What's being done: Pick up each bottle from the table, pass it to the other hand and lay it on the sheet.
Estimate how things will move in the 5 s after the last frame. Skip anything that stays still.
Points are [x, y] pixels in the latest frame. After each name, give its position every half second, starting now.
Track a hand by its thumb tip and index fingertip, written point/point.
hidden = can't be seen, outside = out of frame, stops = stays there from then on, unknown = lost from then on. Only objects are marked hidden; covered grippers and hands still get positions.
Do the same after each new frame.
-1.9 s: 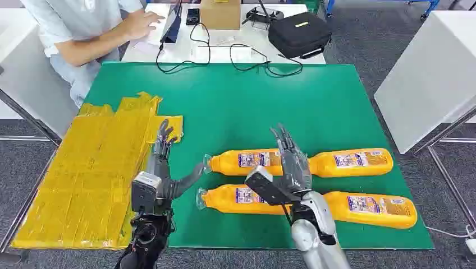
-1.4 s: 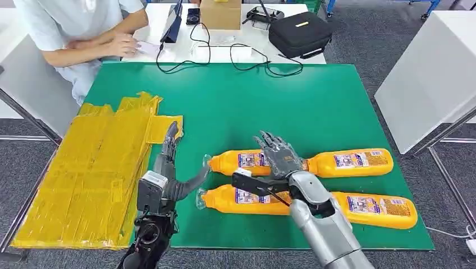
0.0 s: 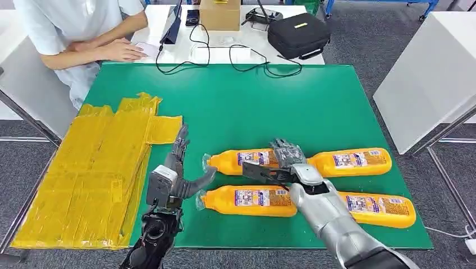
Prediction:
orange detergent bottle: [253, 161] [254, 158] [254, 152] [260, 130] [282, 126] [245, 137] [227, 147] [227, 151] [229, 150] [217, 141] [188, 127]
left robot hand: [215, 169]/[185, 126] [216, 172]/[187, 129] [216, 171]/[187, 130] [217, 168]/[188, 126] [219, 162]/[192, 116] [228, 165]/[202, 115] [230, 167]/[207, 126] [228, 164]/[208, 132] [228, 161]/[210, 127] [218, 151]/[197, 119] [189, 134]/[164, 108]
right robot hand: [269, 169]/[271, 143] [274, 168]/[275, 146] [271, 167]/[277, 143] [262, 161]/[283, 135] [262, 159]/[293, 141] [238, 173]/[264, 146] [223, 183]/[248, 152] [219, 184]/[245, 156] [220, 183]/[247, 157] [224, 181]/[252, 145] [238, 172]/[271, 122]
human hand of the person in white on the left: [137, 44]/[148, 54] [138, 45]/[149, 55] [137, 45]/[148, 55] [136, 45]/[147, 54] [136, 45]/[148, 54] [136, 45]/[148, 54] [136, 45]/[148, 54] [136, 45]/[148, 54] [136, 45]/[148, 54] [134, 44]/[143, 50] [130, 41]/[135, 45]

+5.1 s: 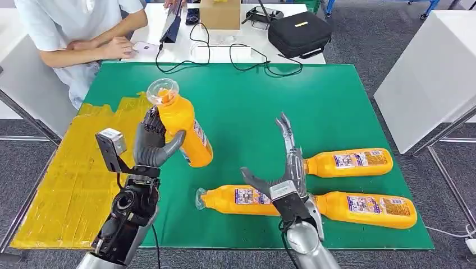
orange detergent bottle: [183, 126] [155, 114] [138, 123] [131, 125] [129, 127] [127, 132] [127, 134] [133, 126] [160, 81] [176, 54] [176, 54]
orange detergent bottle: [249, 200] [249, 200] [249, 200] [249, 200] [249, 200] [249, 200] [252, 198] [257, 191] [270, 166] [276, 146] [271, 133]
left robot hand: [184, 132]/[158, 106] [170, 128]/[144, 97] [162, 137]/[167, 110] [155, 140]/[160, 118] [153, 141]/[157, 114] [164, 139]/[169, 105] [173, 137]/[157, 87] [181, 138]/[144, 73] [187, 149]/[155, 86] [197, 157]/[172, 97] [215, 160]/[199, 105]
right robot hand: [242, 169]/[277, 120] [254, 169]/[295, 121] [257, 172]/[287, 120] [258, 175]/[286, 124] [258, 198]/[261, 156] [265, 211]/[263, 181] [270, 214]/[271, 185] [273, 212]/[279, 181] [280, 196]/[295, 166] [279, 182]/[302, 154] [267, 171]/[294, 148]
human hand of the person in white on the left: [129, 41]/[135, 45] [129, 41]/[134, 45] [129, 43]/[136, 51] [129, 44]/[136, 51] [129, 44]/[136, 51] [129, 44]/[136, 51] [119, 54]/[127, 62] [116, 64]/[126, 74] [148, 64]/[164, 74] [148, 65]/[162, 77] [98, 67]/[99, 85]

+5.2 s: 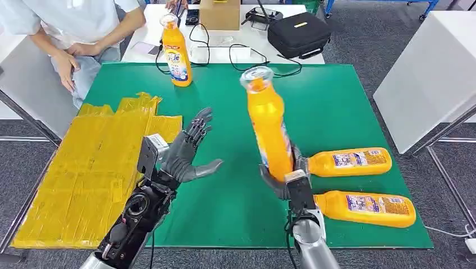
orange detergent bottle: [269, 128] [220, 139] [213, 144] [207, 149] [188, 137] [174, 132] [153, 143] [120, 135] [116, 124] [121, 113] [127, 103]
left robot hand: [222, 161]/[210, 108] [222, 158]/[202, 119] [221, 158]/[207, 121] [219, 158]/[213, 123] [207, 145]/[177, 119] [184, 149]/[180, 116] [177, 155]/[181, 131] [145, 147]/[150, 123] [143, 141]/[148, 117] [148, 138]/[152, 115] [166, 138]/[159, 109]
right robot hand: [262, 166]/[291, 145] [225, 179]/[247, 148] [216, 185]/[240, 154] [208, 190]/[233, 160] [217, 190]/[241, 145] [251, 176]/[284, 130] [273, 163]/[313, 115] [283, 161]/[325, 114] [280, 163]/[316, 116] [279, 164]/[309, 117] [295, 164]/[318, 123]
human hand of the person in white on the left: [78, 68]/[74, 88] [84, 94]/[77, 108] [72, 99]/[64, 113] [60, 104]/[50, 117] [59, 101]/[56, 109] [66, 68]/[69, 76] [100, 27]/[109, 38] [129, 36]/[137, 44] [132, 37]/[139, 42] [131, 36]/[138, 41] [132, 50]/[130, 58]
human hand of the person in white on the right: [74, 46]/[66, 53] [88, 51]/[98, 60] [87, 53]/[101, 60] [86, 56]/[104, 60] [74, 35]/[80, 43] [76, 30]/[76, 38] [85, 24]/[77, 32] [86, 29]/[79, 35] stops

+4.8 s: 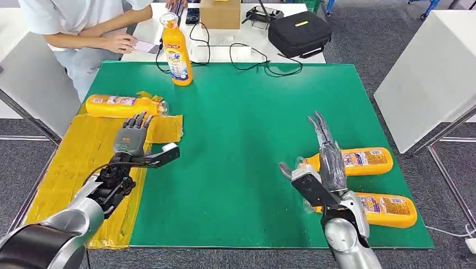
orange detergent bottle: [125, 106] [129, 97] [134, 76] [139, 54] stops
orange detergent bottle: [347, 163] [347, 163] [347, 163] [347, 163] [350, 165] [351, 166] [343, 153] [335, 139] [317, 129] [259, 141] [232, 149]
left robot hand: [148, 137]/[152, 115] [193, 140]/[170, 100] [177, 141]/[152, 100] [161, 142]/[134, 99] [158, 142]/[131, 99] [156, 140]/[129, 97] [165, 144]/[140, 100] [174, 148]/[150, 104] [214, 164]/[199, 107] [230, 169]/[212, 117] [235, 166]/[220, 121]
right robot hand: [280, 163]/[309, 117] [318, 165]/[331, 132] [329, 166]/[340, 137] [340, 168]/[348, 141] [345, 173]/[349, 146] [346, 175]/[350, 148] [336, 163]/[346, 137] [327, 151]/[342, 126] [301, 143]/[332, 121] [244, 158]/[277, 138] [219, 168]/[252, 148]
human hand of the person in white on the left: [130, 36]/[138, 42] [135, 71]/[118, 81] [129, 61]/[123, 72] [124, 51]/[129, 64] [123, 39]/[132, 46] [124, 40]/[132, 49] stops
human hand of the person in white on the right: [85, 29]/[78, 35] [80, 32]/[76, 42] [81, 33]/[77, 42] stops

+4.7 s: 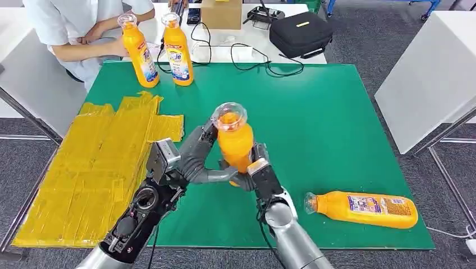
orange detergent bottle: [236, 146] [230, 151] [225, 157] [222, 159] [210, 151] [182, 140] [146, 130] [121, 129] [116, 138] [121, 141] [120, 132]
left robot hand: [237, 172]/[217, 120] [235, 163]/[221, 122] [233, 154]/[226, 124] [232, 151]/[226, 126] [218, 140]/[209, 120] [198, 133]/[192, 114] [180, 133]/[181, 112] [164, 136]/[169, 114] [154, 140]/[156, 115] [155, 143]/[150, 118] [161, 150]/[148, 124]
right robot hand: [222, 163]/[254, 145] [217, 171]/[250, 150] [213, 178]/[246, 156] [213, 180]/[245, 156] [219, 170]/[251, 132] [230, 163]/[256, 114] [242, 162]/[259, 110] [261, 164]/[273, 111] [283, 176]/[294, 125] [297, 197]/[304, 153] [317, 215]/[320, 182]
human hand of the person in white on the left: [125, 41]/[134, 50] [125, 41]/[134, 50] [125, 41]/[134, 50] [125, 41]/[134, 50] [125, 41]/[134, 50] [125, 41]/[134, 50] [125, 41]/[134, 50] [125, 41]/[134, 50] [125, 41]/[134, 50] [123, 39]/[131, 48] [115, 41]/[123, 49]

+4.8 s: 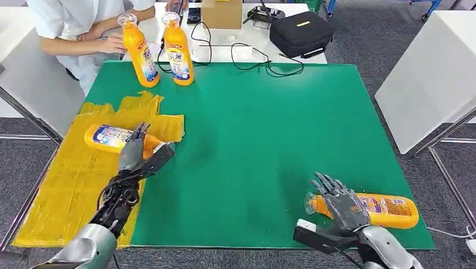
orange detergent bottle: [126, 141] [112, 119] [98, 96] [101, 49] [117, 53] stops
orange detergent bottle: [364, 208] [374, 211] [385, 215] [391, 218] [388, 218] [367, 209] [316, 189] [276, 173] [274, 174] [275, 173] [279, 169]
left robot hand: [159, 147]/[149, 123] [164, 154]/[146, 125] [169, 161]/[144, 127] [172, 162]/[141, 123] [171, 163]/[138, 122] [171, 162]/[137, 121] [173, 159]/[138, 118] [175, 156]/[139, 115] [176, 156]/[141, 117] [177, 157]/[144, 119] [176, 159]/[143, 123]
right robot hand: [311, 213]/[312, 181] [327, 217]/[333, 185] [343, 221]/[353, 190] [358, 227]/[369, 195] [354, 224]/[365, 193] [336, 216]/[345, 186] [293, 200]/[296, 171] [258, 187]/[256, 158] [254, 186]/[252, 154] [257, 184]/[255, 152] [270, 181]/[269, 148]
human hand of the person in white on the left: [120, 36]/[127, 46] [106, 50]/[117, 54] [92, 64]/[108, 62] [106, 62]/[119, 78] [114, 56]/[125, 68] [112, 43]/[121, 51] stops
human hand of the second person on the left: [186, 7]/[178, 13] outside outside outside [228, 3]/[222, 13] outside outside [199, 4]/[203, 14] [197, 4]/[201, 13] [198, 3]/[202, 11] [200, 2]/[204, 9]

